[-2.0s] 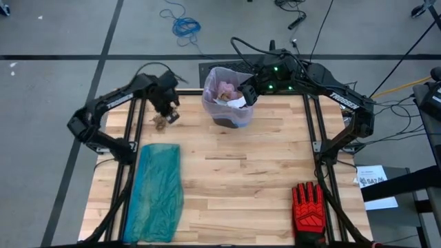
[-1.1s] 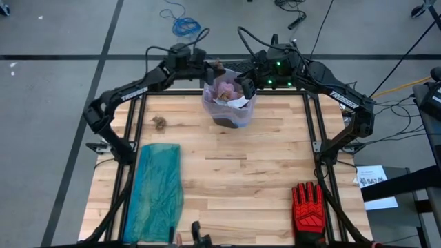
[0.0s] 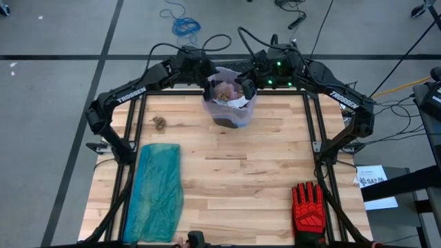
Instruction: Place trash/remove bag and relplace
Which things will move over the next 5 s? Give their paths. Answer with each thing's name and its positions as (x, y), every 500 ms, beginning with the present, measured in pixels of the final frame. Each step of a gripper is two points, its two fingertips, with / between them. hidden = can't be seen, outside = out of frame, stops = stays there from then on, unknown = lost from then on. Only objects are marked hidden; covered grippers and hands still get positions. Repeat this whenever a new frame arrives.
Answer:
crumpled brown paper: (159, 123) (159, 123) (159, 123) (162, 120) (169, 114) (189, 78) (206, 77) (223, 87) (239, 97) (241, 101) (240, 102)
robot's left gripper: (219, 73)/(221, 81) (185, 84)/(188, 91) (158, 107)/(163, 113) (155, 121)/(160, 126) (172, 121)/(172, 122) (188, 77)/(188, 77) (222, 79)/(222, 79) (231, 82)/(232, 85) (225, 71)/(227, 74) (189, 53)/(189, 53) (178, 62)/(178, 62)
robot's right gripper: (235, 80)/(237, 78) (234, 78)/(236, 76) (234, 78)/(236, 76) (234, 78)/(236, 76) (234, 79)/(236, 77) (238, 74)/(240, 71) (243, 65)/(245, 63) (240, 66)/(242, 63) (240, 66)/(240, 64) (228, 82)/(228, 82) (228, 97)/(228, 97)

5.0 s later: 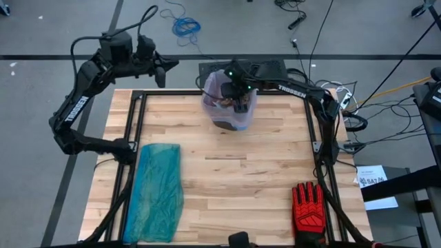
crumpled brown paper: (224, 98) (227, 120) (229, 124) (230, 125) (230, 127) hidden hidden (227, 131) stops
crumpled brown paper: (240, 102) (243, 127) (242, 130) (241, 130) (243, 129) (244, 128) (244, 128) (242, 130) stops
small dark trash bin: (229, 102) (233, 121) (233, 124) (233, 124) (234, 123) (234, 123) (232, 123) stops
translucent lilac trash bag: (229, 99) (233, 120) (233, 123) (233, 122) (234, 122) (234, 121) (232, 121) stops
robot's left gripper: (178, 62)/(178, 62) (177, 61)/(177, 61) (176, 64)/(176, 64) (175, 66)/(175, 66) (176, 66)/(176, 66) (176, 66)/(176, 66) (176, 66)/(176, 66) (175, 68)/(175, 68) (175, 68)/(175, 68) (175, 101)/(175, 101) (183, 105)/(183, 105)
robot's right gripper: (228, 97)/(228, 97) (229, 121)/(229, 121) (233, 114)/(233, 114) (232, 123)/(232, 123) (230, 125)/(230, 125) (231, 132)/(231, 132) (227, 131)/(227, 131) (228, 131)/(228, 131) (222, 118)/(222, 118) (239, 93)/(239, 93) (258, 86)/(258, 86)

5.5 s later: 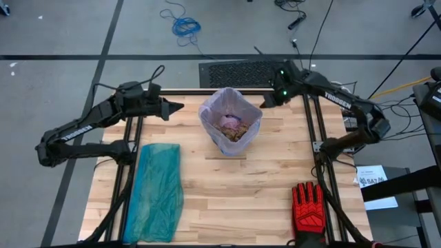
robot's left gripper: (183, 105)/(183, 105) (183, 103)/(183, 103) (183, 103)/(183, 103) (183, 99)/(183, 99) (183, 99)/(183, 99) (183, 99)/(183, 99) (183, 98)/(183, 98) (187, 91)/(187, 91) (201, 86)/(201, 89) (217, 83)/(217, 88) (219, 89)/(219, 95)
robot's right gripper: (260, 107)/(260, 107) (252, 110)/(255, 111) (248, 106)/(248, 106) (253, 92)/(253, 92) (242, 97)/(244, 99) (236, 92)/(236, 92) (229, 89)/(229, 89) (229, 93)/(229, 93) (228, 92)/(228, 92) (227, 96)/(227, 96) (226, 95)/(226, 95)

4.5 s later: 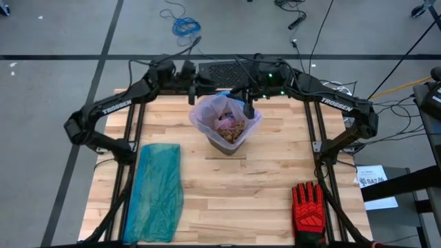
robot's left gripper: (216, 82)/(216, 88) (219, 89)/(219, 95) (220, 92)/(220, 98) (220, 91)/(220, 97) (219, 89)/(219, 89) (210, 72)/(210, 72) (207, 76)/(207, 76) stops
robot's right gripper: (227, 96)/(227, 96) (226, 95)/(226, 95) (226, 95)/(226, 95) (226, 95)/(226, 95) (230, 90)/(230, 90) (235, 82)/(237, 78) (221, 78)/(224, 71) (215, 85)/(217, 79) (247, 101)/(250, 98) (246, 102)/(248, 99) (250, 97)/(252, 95)

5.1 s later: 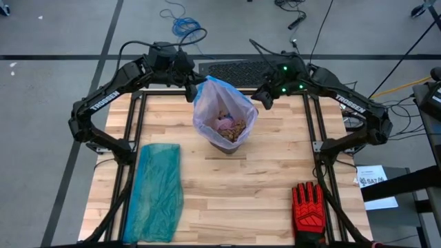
robot's left gripper: (206, 79)/(206, 79) (206, 79)/(206, 79) (205, 79)/(205, 79) (202, 79)/(202, 79) (199, 80)/(199, 80) (198, 80)/(198, 80) (198, 80)/(198, 80) (193, 81)/(193, 81) (193, 87)/(193, 87) (192, 85)/(192, 85) (190, 85)/(190, 85)
robot's right gripper: (251, 98)/(253, 94) (246, 100)/(248, 97) (253, 98)/(253, 98) (262, 95)/(262, 95) (261, 110)/(262, 110) (259, 118)/(263, 113) (248, 124)/(249, 123) (240, 117)/(240, 117) (251, 132)/(252, 132) (250, 144)/(254, 140) (246, 147)/(248, 144)

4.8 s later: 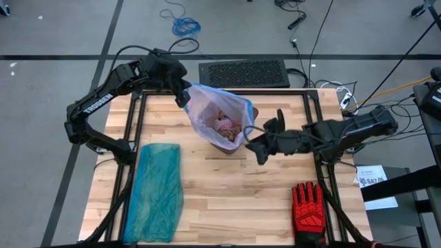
robot's left gripper: (190, 85)/(190, 85) (191, 88)/(191, 88) (192, 90)/(192, 90) (192, 90)/(192, 90) (191, 89)/(191, 89) (190, 89)/(190, 89) (186, 89)/(186, 89) (183, 89)/(183, 89) stops
robot's right gripper: (245, 146)/(249, 143) (244, 146)/(247, 143) (239, 140)/(243, 135) (235, 136)/(236, 134) (238, 121)/(238, 121) (238, 126)/(239, 126) (240, 141)/(244, 138) (257, 149)/(261, 143) (250, 150)/(254, 141) (225, 150)/(227, 144) (223, 137)/(223, 137)

